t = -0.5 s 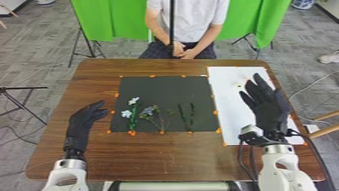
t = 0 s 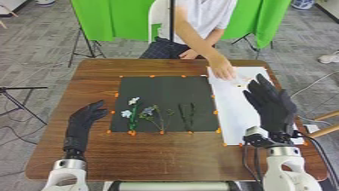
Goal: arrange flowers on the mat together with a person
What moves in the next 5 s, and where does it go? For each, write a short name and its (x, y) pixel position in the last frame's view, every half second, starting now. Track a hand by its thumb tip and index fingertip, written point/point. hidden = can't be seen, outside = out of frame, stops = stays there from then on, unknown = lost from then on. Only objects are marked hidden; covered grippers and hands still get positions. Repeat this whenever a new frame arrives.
white flower head: (239, 85) (213, 94) (187, 102) (166, 109) stops
pale yellow flower head: hidden hidden hidden hidden hidden hidden (262, 85) (262, 85) (263, 86) (263, 86) (251, 71)
right robot hand: (244, 91)/(251, 81) (243, 91)/(250, 80) (241, 90)/(249, 79) (242, 88)/(249, 78) (247, 85)/(255, 75) (253, 81)/(261, 72) (252, 74)/(261, 66) (253, 77)/(263, 68) (259, 85)/(266, 78) (262, 87)/(266, 82) (251, 71)/(254, 68)
human hand on the left: (234, 74)/(233, 79) (220, 74)/(217, 80) (206, 74)/(201, 81) (194, 72)/(188, 79) (191, 62)/(186, 70) (188, 52)/(184, 60) (185, 47)/(182, 55) (186, 51)/(182, 57) stops

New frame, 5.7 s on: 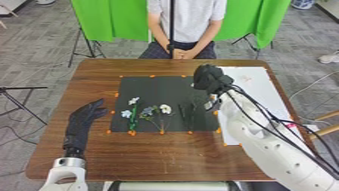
pale yellow flower head: (194, 85) (188, 95) (186, 101) (186, 104) stops
pink daisy head: (247, 79) (247, 79) (247, 79) (247, 79) (247, 79) (247, 79) (247, 79) (233, 87) (211, 101) (202, 109) (202, 112)
right robot hand: (194, 86)/(195, 82) (187, 96)/(188, 91) (185, 101)/(185, 97) (184, 103)/(185, 97) (199, 81)/(198, 71) (224, 46)/(221, 30) (235, 80)/(241, 66) (241, 93)/(250, 81) (244, 91)/(252, 81) (246, 90)/(254, 80) (247, 90)/(255, 81)
human hand on the left: (186, 51)/(183, 57) (186, 51)/(183, 57) (186, 51)/(183, 57) (186, 51)/(183, 57) (186, 51)/(183, 57) (186, 51)/(183, 57) (186, 51)/(183, 56) (191, 66)/(189, 72) (198, 92)/(199, 97) (212, 83)/(212, 90) (201, 61)/(199, 68)

